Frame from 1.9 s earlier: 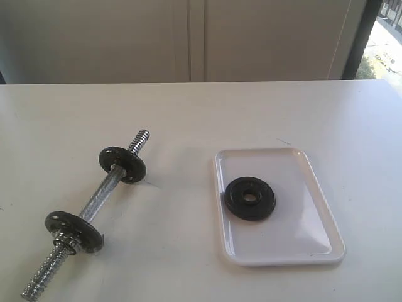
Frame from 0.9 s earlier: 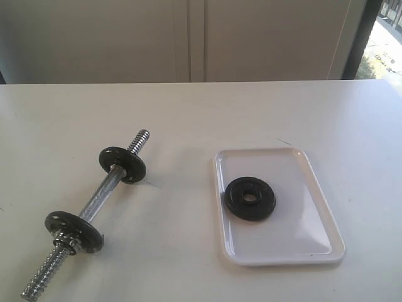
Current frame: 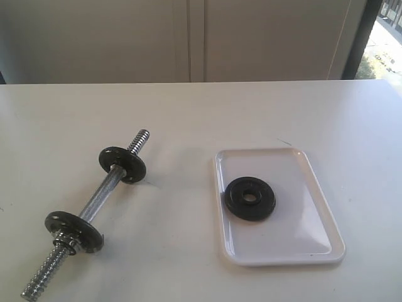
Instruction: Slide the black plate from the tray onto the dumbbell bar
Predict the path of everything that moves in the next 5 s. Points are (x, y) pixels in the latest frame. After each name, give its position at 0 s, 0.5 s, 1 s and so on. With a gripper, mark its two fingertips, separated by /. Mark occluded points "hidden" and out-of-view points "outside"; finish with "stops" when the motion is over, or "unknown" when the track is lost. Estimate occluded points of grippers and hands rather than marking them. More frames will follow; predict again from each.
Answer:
chrome dumbbell bar with plates: (98, 199) (98, 199) (98, 199) (98, 199) (98, 199) (98, 199) (96, 199) (92, 201) (94, 211) (101, 220) (101, 217)
robot's left gripper: outside (8, 150)/(11, 150) (81, 148)/(83, 148) (85, 161)/(115, 165) (93, 180)/(123, 184) (93, 197)/(121, 202) (100, 199)/(117, 201) (103, 200)/(118, 203) (98, 205)/(114, 209) (109, 213)/(123, 220) (109, 211)/(123, 218)

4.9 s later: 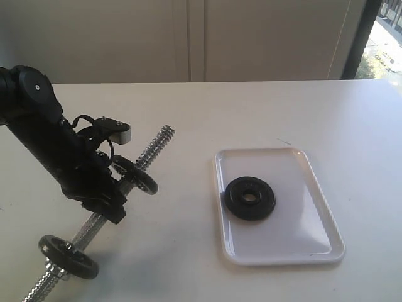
black weight plate: (250, 198) (250, 198) (250, 198) (250, 198) (250, 198) (250, 198) (250, 198) (250, 198) (250, 199) (255, 182) (263, 154)
robot's right gripper: outside outside (364, 119)/(364, 119) (255, 188)/(255, 188) (229, 197)/(270, 164) (228, 204)/(267, 170) (232, 220)/(267, 185) (233, 225)/(268, 190) (234, 227)/(268, 195) (237, 222)/(271, 191) (246, 169)/(286, 141)

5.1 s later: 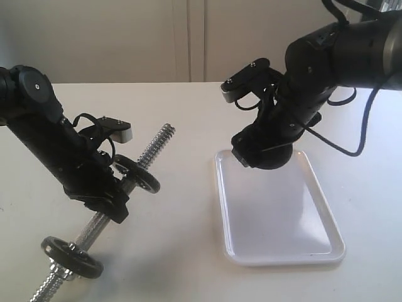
black weight plate: (265, 148) (255, 114) (247, 117) (223, 119) (198, 124) (189, 129) (196, 125) (199, 125) (199, 128) (192, 131) (188, 135)
robot's left gripper: (112, 211)/(126, 217) (112, 211)/(125, 218) (112, 212)/(125, 220) (118, 216)/(129, 226) stops
robot's right gripper: (245, 161)/(285, 133) (236, 120)/(272, 110) (234, 105)/(255, 122) (214, 107)/(235, 129) (181, 113)/(205, 136) (174, 118)/(197, 142) (180, 113)/(203, 139) (183, 111)/(208, 136) (185, 120)/(210, 147) (173, 119)/(199, 145) (172, 121)/(197, 146)

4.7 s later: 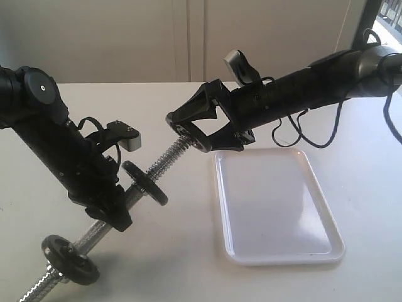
black weight plate: (189, 133) (188, 137) (185, 140) (181, 143) (172, 149) (163, 157) (161, 160) (160, 164) (159, 170) (157, 176) (157, 176)
robot's left gripper: (118, 216)/(129, 226) (118, 217)/(129, 227) (118, 216)/(129, 226) (118, 215)/(130, 225) (122, 214)/(134, 223) stops
robot's right gripper: (172, 120)/(197, 145) (172, 124)/(198, 149) (172, 126)/(197, 151) (162, 132)/(189, 156) (153, 136)/(181, 159) (140, 145)/(170, 166) (139, 142)/(171, 167) (156, 130)/(185, 158) (170, 139)/(200, 165) (220, 117)/(220, 117) (298, 56)/(298, 56)

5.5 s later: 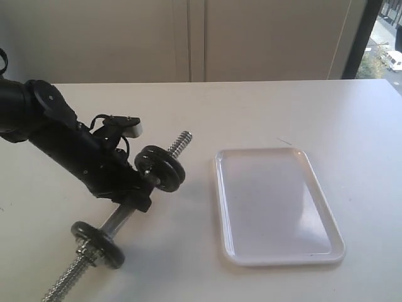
black weight plate: (163, 165) (166, 145) (170, 137) (174, 147) (173, 147) (173, 147) (175, 149) (179, 150) (188, 149) (192, 149) (192, 149)
chrome dumbbell bar with plates: (127, 209) (146, 192) (161, 183) (165, 187) (165, 187) (165, 187) (166, 188) (168, 188) (172, 187) stops
robot's left gripper: (136, 201)/(151, 204) (149, 180)/(165, 177) (167, 177)/(183, 171) (169, 180)/(184, 172) (169, 180)/(184, 172) (169, 180)/(184, 172) (169, 185)/(185, 177) (170, 185)/(185, 177) (169, 175)/(201, 155) (166, 179)/(200, 163) (145, 154)/(178, 139)
robot's right gripper: (396, 38)/(396, 38) (381, 41)/(381, 41) (393, 34)/(393, 34) (393, 35)/(393, 35) (397, 31)/(397, 31) (397, 30)/(397, 30) (397, 30)/(397, 30) (397, 30)/(397, 30) (397, 30)/(397, 30) (397, 30)/(397, 30) (390, 31)/(390, 31)

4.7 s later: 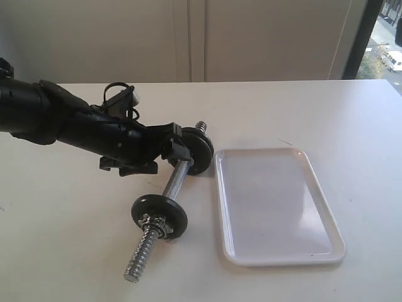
chrome dumbbell bar with plates: (173, 187) (173, 187) (173, 187) (173, 187) (173, 187) (173, 187) (175, 187) (177, 187) (181, 184) (185, 181) (187, 182)
robot's left gripper: (158, 174)/(191, 157) (131, 168)/(167, 160) (115, 230)/(146, 229) (113, 244)/(147, 244) (118, 247)/(160, 247) (129, 265)/(171, 262) (139, 264)/(159, 263) (142, 265)/(161, 261) (153, 262)/(172, 255) (175, 259)/(194, 251) (177, 260)/(198, 252)

